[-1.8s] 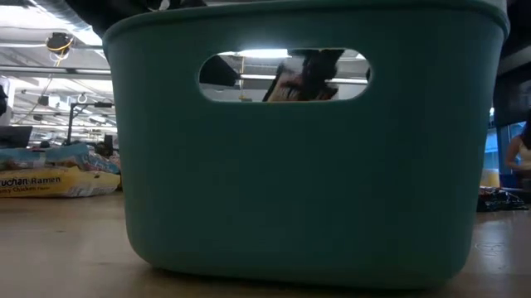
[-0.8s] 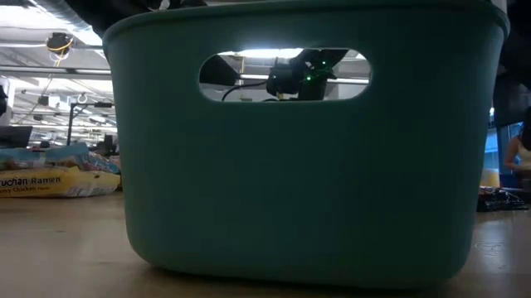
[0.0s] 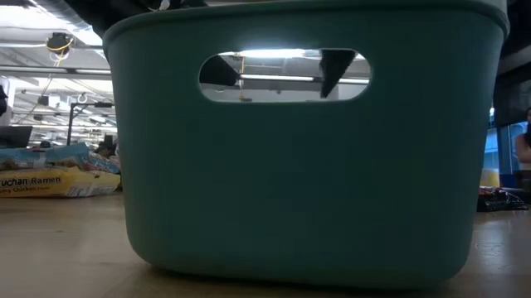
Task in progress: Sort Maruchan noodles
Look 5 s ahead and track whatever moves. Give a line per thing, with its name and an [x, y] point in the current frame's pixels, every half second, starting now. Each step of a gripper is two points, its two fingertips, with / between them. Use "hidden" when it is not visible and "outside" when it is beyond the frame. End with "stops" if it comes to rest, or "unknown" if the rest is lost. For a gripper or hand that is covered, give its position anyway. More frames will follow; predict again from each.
left gripper: [240, 77]/[232, 84] [240, 77]/[232, 84] [255, 73]/[249, 83] [270, 69]/[266, 81] [292, 85]/[282, 96] [313, 102]/[298, 111] [338, 118]/[317, 128] [347, 145]/[320, 156] [327, 173]/[298, 180] [317, 178]/[290, 182] [315, 178]/[290, 182]
right gripper: [324, 98]/[320, 70] outside outside [471, 192]/[455, 189] [451, 177]/[438, 173] [431, 162]/[421, 158] [414, 153]/[406, 149] [400, 155]/[392, 151] [388, 157]/[380, 153] stops

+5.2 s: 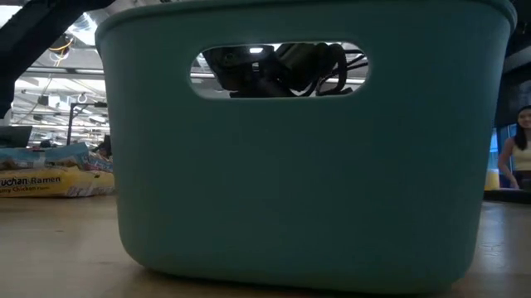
black and orange noodle packet: hidden hidden hidden hidden [316, 97] [304, 114] hidden hidden hidden hidden hidden
left gripper: [315, 178]/[290, 182] [336, 153]/[311, 161] [303, 132]/[284, 140] [270, 111]/[257, 119] [249, 103]/[238, 109] [246, 109]/[234, 114] stops
right gripper: [386, 157]/[377, 153] [382, 149]/[373, 145] [361, 125]/[357, 120] [341, 101]/[340, 95] [321, 99]/[320, 92] [307, 127]/[302, 121] [303, 149]/[296, 145] [300, 166]/[292, 161] [303, 167]/[286, 164] [312, 149]/[297, 144] [322, 131]/[309, 124]

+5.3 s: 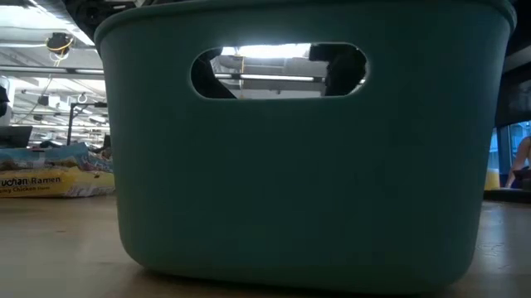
left gripper: [246, 109]/[234, 114] [230, 113]/[214, 119] [192, 129]/[171, 133] [183, 138]/[157, 141] [180, 146]/[151, 147] [178, 153]/[145, 153] [183, 157]/[149, 157] [191, 174]/[158, 174] [174, 178]/[158, 178] [190, 180]/[175, 180] [206, 181]/[193, 181]
right gripper: [328, 120]/[315, 112] [369, 132]/[350, 127] [391, 147]/[367, 142] [391, 151]/[366, 147] [386, 154]/[361, 150] [382, 157]/[357, 153] [377, 153]/[353, 149] [344, 124]/[332, 112] [299, 112]/[290, 103] [281, 128]/[270, 119] [264, 144]/[249, 135]

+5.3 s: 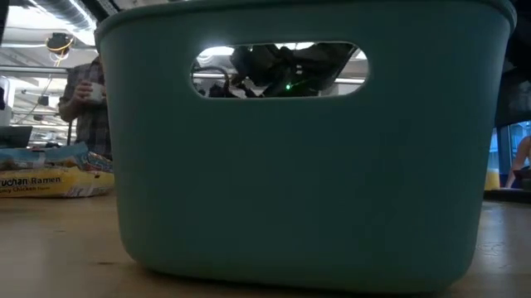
black and orange noodle packet: hidden hidden hidden hidden hidden [224, 109] [229, 104] [233, 103] [247, 93] [262, 76] [268, 62]
left gripper: [216, 182]/[203, 182] [216, 182]/[203, 182] [216, 182]/[203, 182] [213, 164]/[203, 165] [212, 142]/[204, 144] [214, 109]/[207, 113] [216, 106]/[209, 110] [218, 103]/[210, 107] [215, 96]/[207, 101] [208, 90]/[203, 97] [224, 84]/[220, 93]
right gripper: [253, 153]/[236, 145] [247, 161]/[231, 153] [247, 161]/[231, 153] [247, 145]/[234, 135] [245, 129]/[235, 116] [232, 112]/[227, 98] [240, 112]/[234, 101] [244, 108]/[240, 100] [256, 95]/[254, 89] [269, 75]/[271, 69] [275, 56]/[279, 51]

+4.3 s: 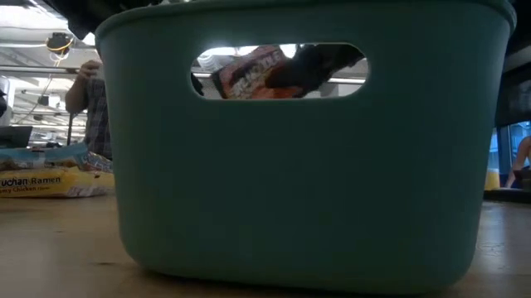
black and orange noodle packet: [259, 81] [267, 68] [270, 53] [261, 45] [256, 47] [253, 63] [252, 74] [251, 84] [251, 86] [267, 81] hidden
left gripper: [206, 93]/[199, 98] [212, 85]/[210, 97] [241, 81]/[236, 87] [247, 51]/[236, 66] [245, 54]/[236, 67] [240, 69]/[233, 77] [238, 82]/[231, 88] [236, 95]/[228, 99] [236, 97]/[228, 100] [226, 91]/[222, 103] [222, 96]/[216, 104]
right gripper: [265, 84]/[267, 76] [275, 63]/[278, 58] [276, 46]/[280, 41] [278, 44]/[280, 37] [275, 50]/[278, 45] [269, 61]/[275, 67] [259, 70]/[267, 72] [249, 78]/[259, 76] [241, 94]/[253, 87] [267, 87]/[269, 79] [284, 124]/[279, 118]

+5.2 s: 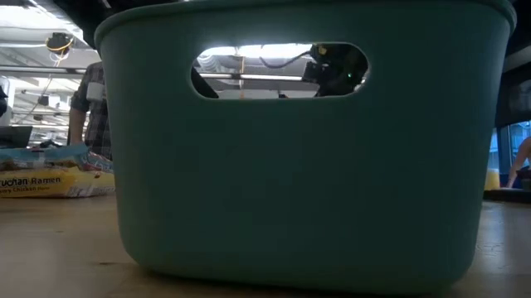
left gripper: [220, 98]/[214, 104] [221, 95]/[215, 103] [222, 93]/[216, 103] [222, 93]/[216, 103] [218, 99]/[205, 107] [207, 112]/[189, 118] [204, 143]/[178, 147] [206, 161]/[176, 164] [202, 175]/[174, 176] [200, 173]/[177, 174] [199, 166]/[181, 167]
right gripper: [290, 139]/[284, 134] [300, 160]/[287, 155] [310, 139]/[303, 125] [323, 95]/[330, 65] [336, 107]/[333, 89] [348, 120]/[334, 112] [342, 144]/[321, 140] [328, 170]/[303, 166] [314, 180]/[291, 175] [305, 179]/[288, 175] [303, 174]/[290, 171]

